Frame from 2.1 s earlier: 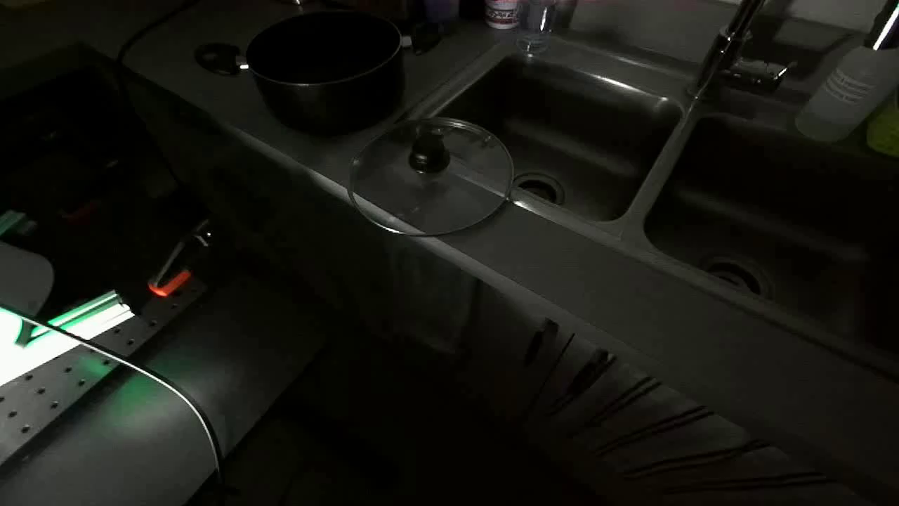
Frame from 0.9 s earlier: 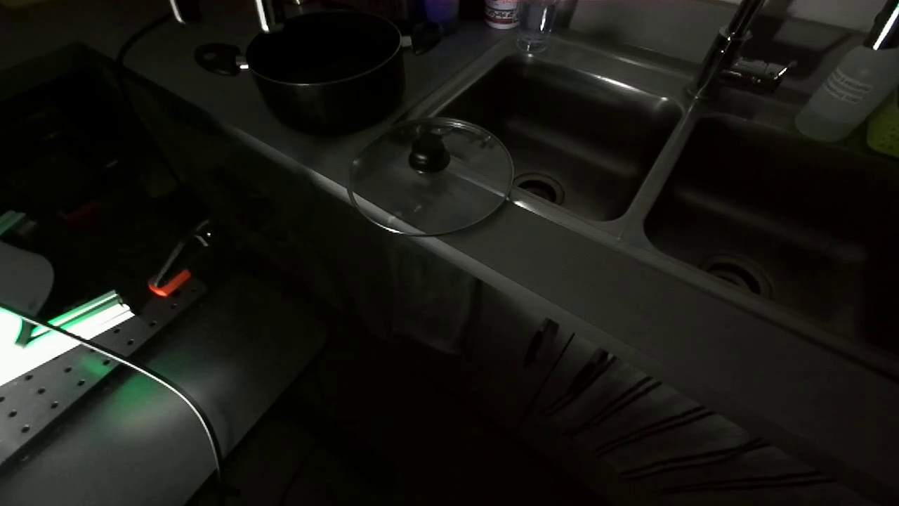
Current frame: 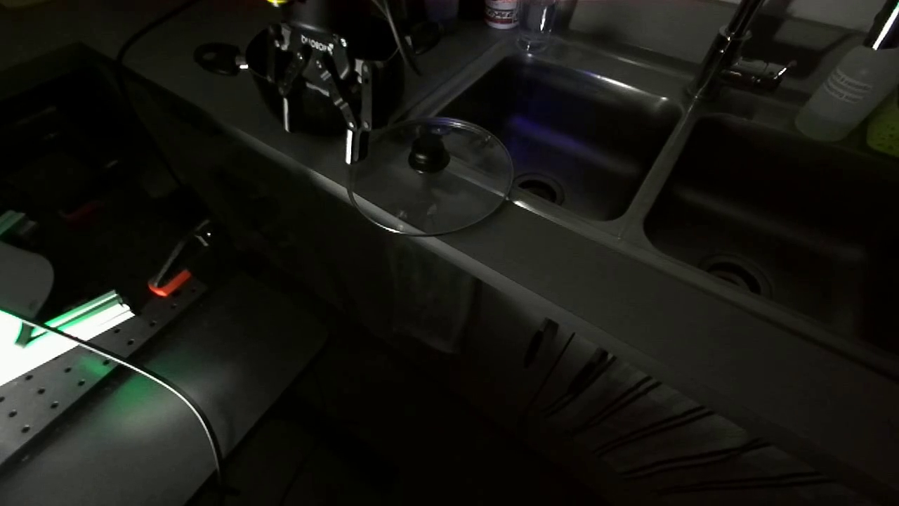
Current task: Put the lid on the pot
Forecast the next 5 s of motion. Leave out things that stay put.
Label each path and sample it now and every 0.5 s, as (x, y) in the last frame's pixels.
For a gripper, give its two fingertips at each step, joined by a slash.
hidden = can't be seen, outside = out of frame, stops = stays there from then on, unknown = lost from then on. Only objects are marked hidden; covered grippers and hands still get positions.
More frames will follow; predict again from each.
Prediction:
glass lid with black knob: (431, 176) (431, 176) (431, 176) (431, 176) (431, 176) (435, 176) (441, 173) (436, 152) (408, 98) (380, 44) (344, 3)
black robot gripper: (289, 131)/(353, 163) (340, 141)/(394, 172) (378, 146)/(422, 173) (394, 145)/(431, 173) (404, 147)/(434, 172) (415, 152)/(436, 171) (423, 152)/(437, 166) (416, 136)/(430, 150) outside outside outside

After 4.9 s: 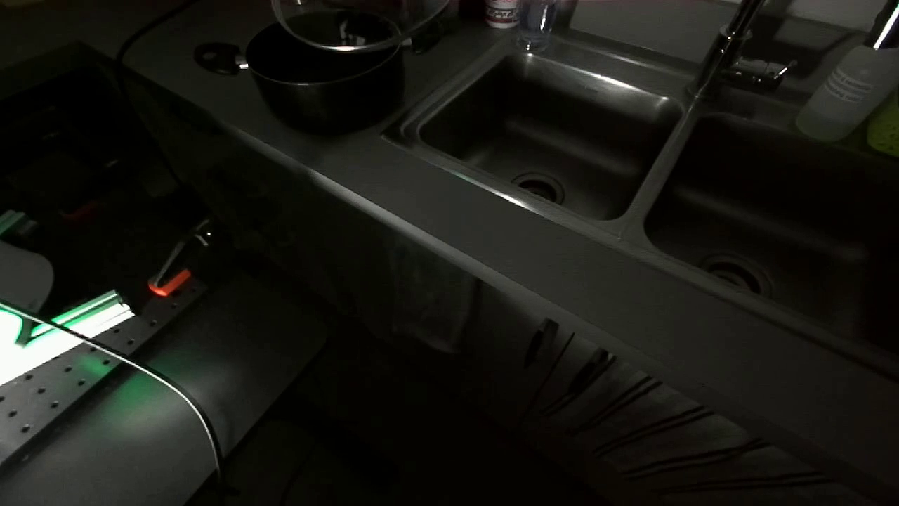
glass lid with black knob: (360, 4) (302, 0) (282, 0) (294, 11) (301, 19) (307, 27) (313, 33) (317, 36) (319, 39) stops
black robot gripper: outside outside outside (287, 0)/(305, 1) (290, 7)/(311, 10) (295, 14)/(318, 20) (299, 21)/(324, 28) (302, 26)/(328, 32) (303, 31)/(330, 36) stops

